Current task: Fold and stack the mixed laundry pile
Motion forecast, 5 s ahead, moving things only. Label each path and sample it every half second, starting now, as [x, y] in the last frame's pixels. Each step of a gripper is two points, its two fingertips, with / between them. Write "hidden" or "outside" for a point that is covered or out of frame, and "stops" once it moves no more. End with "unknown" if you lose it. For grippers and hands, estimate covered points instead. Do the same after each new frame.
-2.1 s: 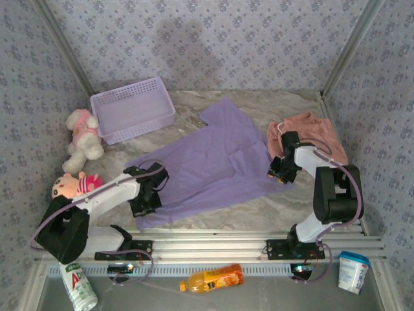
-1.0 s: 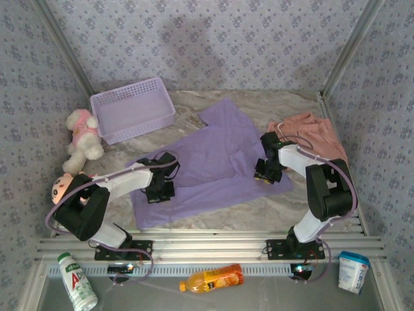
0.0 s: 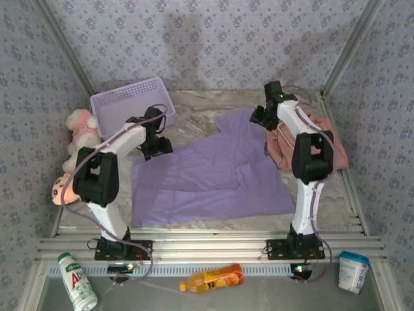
purple t-shirt: [213, 175] [213, 175] [213, 175] [213, 174] [213, 173] [212, 180] [213, 188] stops
robot's left gripper: [155, 158]/[168, 153] [156, 157]/[169, 152] [134, 157]/[146, 148] [135, 160]/[140, 155] [140, 154]/[140, 154] [136, 161]/[137, 161] [133, 182]/[133, 182] [132, 184]/[142, 179] [156, 175]/[159, 173] stops
robot's right gripper: [253, 122]/[262, 127] [250, 112]/[258, 116] [252, 115]/[252, 116] [247, 109]/[247, 109] [247, 101]/[247, 102] [252, 132]/[253, 132] [271, 168]/[272, 168] [270, 164]/[278, 168] [237, 154]/[245, 155] [243, 157]/[244, 157] [243, 189]/[249, 190]

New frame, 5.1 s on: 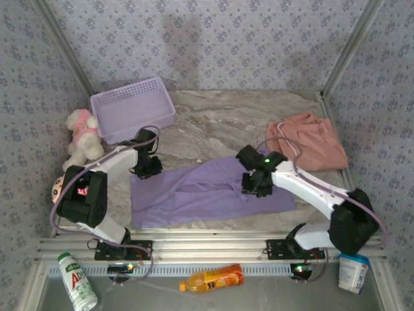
purple t-shirt: [213, 190] [213, 190] [213, 190] [213, 190] [214, 190] [214, 191] [213, 192] [211, 191] [201, 177] [194, 165] [193, 163]
robot's left gripper: [153, 174]/[157, 173] [154, 172]/[157, 171] [154, 173]/[157, 171] [154, 173]/[158, 172] [154, 173]/[158, 171] [151, 173]/[155, 171] [147, 174]/[157, 170] [152, 177]/[152, 177] [148, 177]/[148, 177] [155, 178]/[156, 178] [151, 186]/[151, 186]
robot's right gripper: [248, 191]/[256, 192] [260, 180]/[271, 187] [265, 179]/[265, 179] [263, 200]/[273, 206] [234, 190]/[242, 190] [240, 192]/[240, 192] [224, 196]/[235, 198] [244, 189]/[254, 192] [219, 151]/[229, 153] [217, 132]/[227, 134] [212, 147]/[220, 150]

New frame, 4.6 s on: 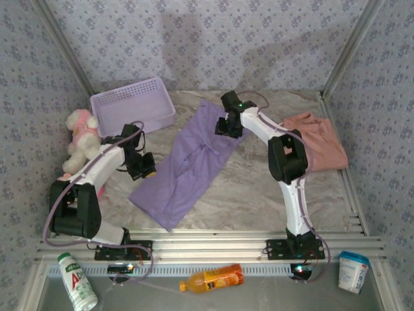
purple t-shirt: [193, 163] [193, 163] [204, 149] [215, 149] [215, 149] [222, 154] [229, 157] stops
robot's left gripper: [153, 174]/[153, 174] [152, 188]/[153, 188] [177, 190]/[178, 189] [204, 181]/[205, 181] [201, 135]/[202, 135] [212, 124]/[212, 124] [208, 128]/[209, 128] stops
robot's right gripper: [219, 134]/[228, 136] [214, 145]/[221, 148] [227, 123]/[233, 128] [233, 130]/[242, 134] [213, 178]/[221, 178] [228, 191]/[236, 191] [231, 180]/[240, 181] [218, 155]/[223, 156] [220, 152]/[220, 152] [230, 141]/[231, 142] [225, 161]/[232, 162]

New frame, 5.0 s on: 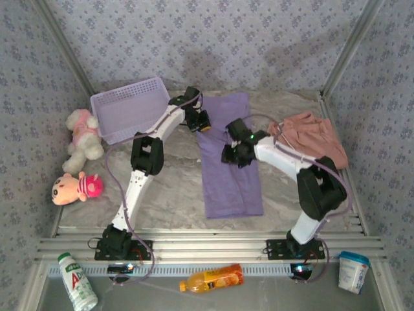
purple t-shirt: [228, 156] [226, 157] [222, 154] [220, 153] [220, 153] [220, 153] [220, 153] [220, 152] [219, 148] [219, 137] [218, 129]
robot's left gripper: [207, 128]/[208, 128] [207, 125]/[208, 125] [196, 116]/[212, 107] [194, 108]/[213, 101] [176, 173]/[198, 166] [182, 205]/[198, 200] [192, 209]/[201, 206] [198, 209]/[198, 209] [198, 192]/[198, 192] [193, 153]/[193, 153] [184, 130]/[196, 121]
robot's right gripper: [225, 160]/[232, 161] [212, 194]/[219, 192] [211, 175]/[234, 175] [245, 178]/[269, 184] [249, 200]/[270, 206] [245, 204]/[257, 207] [244, 205]/[252, 208] [245, 207]/[246, 207] [246, 193]/[247, 193] [247, 159]/[247, 160] [241, 118]/[249, 125]

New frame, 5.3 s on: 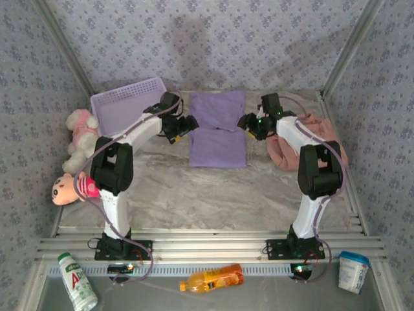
purple t-shirt: [218, 130] [218, 130] [219, 132] [217, 141] [216, 151] [214, 156] [214, 155] [213, 155] [213, 155] [213, 158] [210, 172]
robot's left gripper: [181, 138]/[195, 129] [200, 158]/[200, 158] [197, 166]/[197, 166] [193, 195]/[193, 195] [202, 177]/[205, 176] [203, 181]/[205, 180] [185, 194]/[191, 192] [184, 200]/[191, 197] [185, 198]/[189, 197] [190, 195]/[190, 194] [186, 220]/[186, 220]
robot's right gripper: [239, 126]/[248, 133] [236, 156]/[238, 156] [236, 165]/[238, 165] [242, 190]/[247, 192] [245, 191]/[256, 196] [244, 190]/[250, 193] [243, 191]/[243, 191] [241, 192]/[242, 192] [241, 192]/[242, 192] [240, 192]/[240, 192] [242, 213]/[243, 213]

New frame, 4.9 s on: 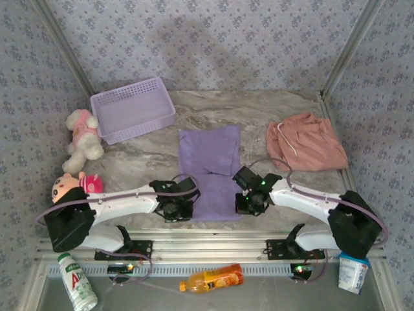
purple t-shirt: [210, 174] [211, 164] [212, 155] [213, 151] [213, 151] [217, 156] [230, 162] [232, 163] [226, 163] stops
robot's left gripper: [185, 217]/[186, 217] [184, 195]/[184, 194] [181, 152]/[182, 152] [173, 124]/[191, 113] [191, 153]/[192, 153] [195, 167]/[195, 167] [196, 142]/[207, 140] [193, 167]/[203, 164] [195, 156]/[199, 155] [197, 151]/[197, 151] [196, 154]/[197, 154]
robot's right gripper: [241, 211]/[241, 211] [244, 198]/[245, 198] [241, 148]/[241, 149] [240, 113]/[252, 126] [230, 138]/[234, 140] [231, 168]/[235, 169] [231, 171]/[241, 174] [251, 171]/[263, 174] [244, 178]/[255, 180] [248, 179]/[255, 181] [248, 173]/[259, 177]

